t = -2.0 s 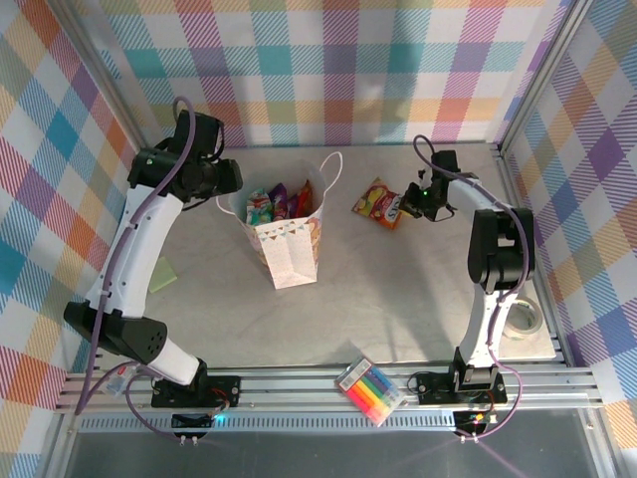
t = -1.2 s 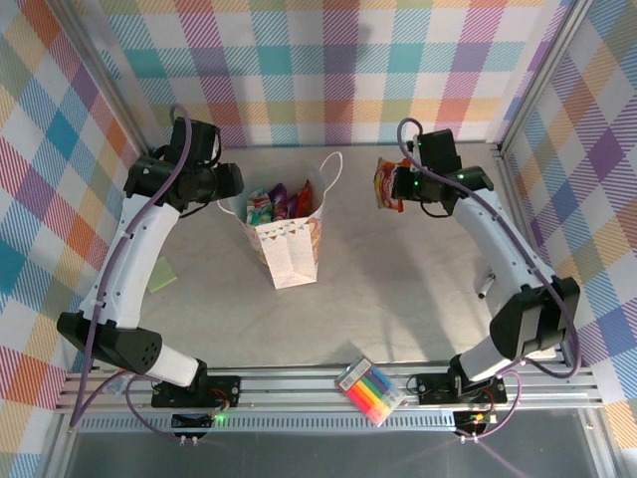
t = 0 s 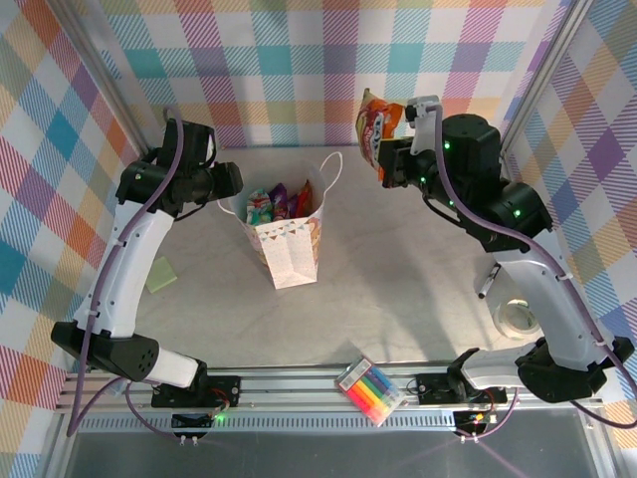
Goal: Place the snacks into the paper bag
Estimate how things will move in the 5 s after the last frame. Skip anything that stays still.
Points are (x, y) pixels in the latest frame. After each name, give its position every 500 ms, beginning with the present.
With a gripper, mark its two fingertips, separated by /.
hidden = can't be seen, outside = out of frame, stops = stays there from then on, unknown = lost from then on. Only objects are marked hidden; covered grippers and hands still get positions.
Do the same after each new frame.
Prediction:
orange snack packet: (381, 132) (324, 132) (319, 131) (314, 133) (313, 148) (312, 163) (311, 177) (305, 184) (302, 192) (297, 199) (296, 202)
robot's right gripper: (381, 144)/(381, 144) (328, 144)/(328, 144) (305, 150)/(306, 150) (310, 142)/(311, 142) (295, 151)/(295, 151) (301, 168)/(301, 168) (306, 175)/(307, 175) (308, 182)/(309, 182) (303, 185)/(303, 185) (273, 181)/(284, 179) (279, 194)/(286, 193)

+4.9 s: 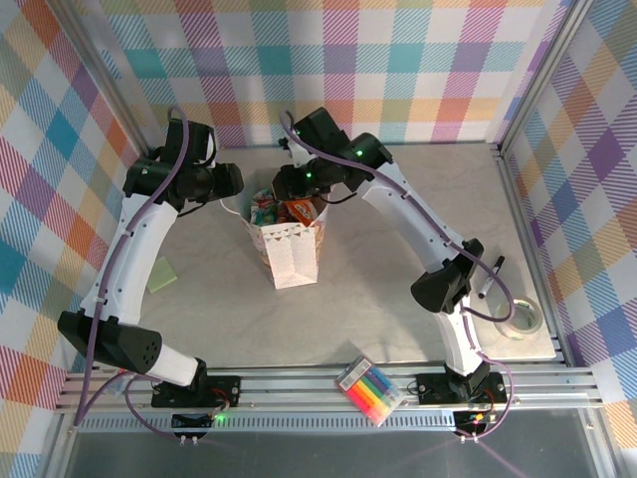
orange snack packet: (298, 202) (289, 203) (286, 205) (289, 205) (289, 204) (289, 204) (296, 200) (316, 185) stops
white patterned paper bag: (286, 224) (284, 223) (285, 224) (286, 225) (285, 224) (284, 223) (292, 218) (312, 203) stops
robot's left gripper: (216, 187)/(234, 182) (213, 186)/(231, 181) (213, 185)/(231, 181) (214, 185)/(233, 180) (217, 185)/(236, 180) (223, 186)/(237, 182) (256, 167)/(257, 167) (286, 155)/(287, 155) (284, 157)/(293, 155) (241, 156)/(263, 152) (193, 198)/(214, 190)
robot's right gripper: (278, 193)/(285, 192) (274, 198)/(279, 197) (264, 208)/(270, 208) (283, 191)/(289, 190) (309, 176)/(329, 171) (327, 174)/(348, 172) (333, 157)/(334, 157) (356, 147)/(357, 147) (365, 157)/(370, 157) (379, 160)/(399, 162) (409, 185)/(436, 192)

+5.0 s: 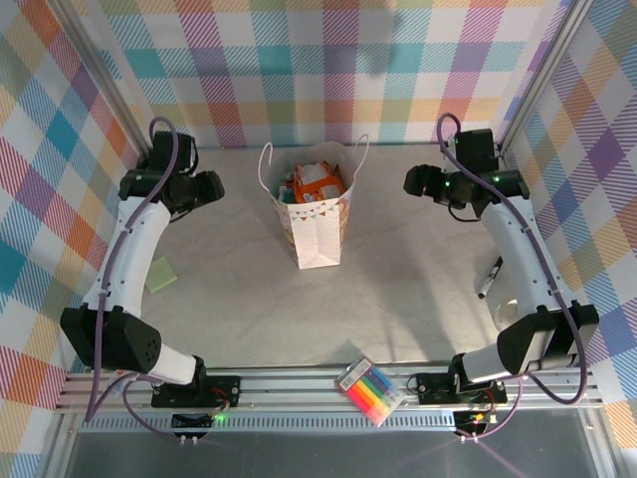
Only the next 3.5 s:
robot's left gripper: (194, 198)/(214, 190) (188, 233)/(213, 225) (185, 231)/(213, 224) (190, 241)/(223, 233) (199, 242)/(232, 238) stops
robot's right gripper: (409, 184)/(435, 192) (409, 212)/(437, 220) (418, 220)/(450, 224) (424, 230)/(454, 233) (419, 231)/(450, 230) stops

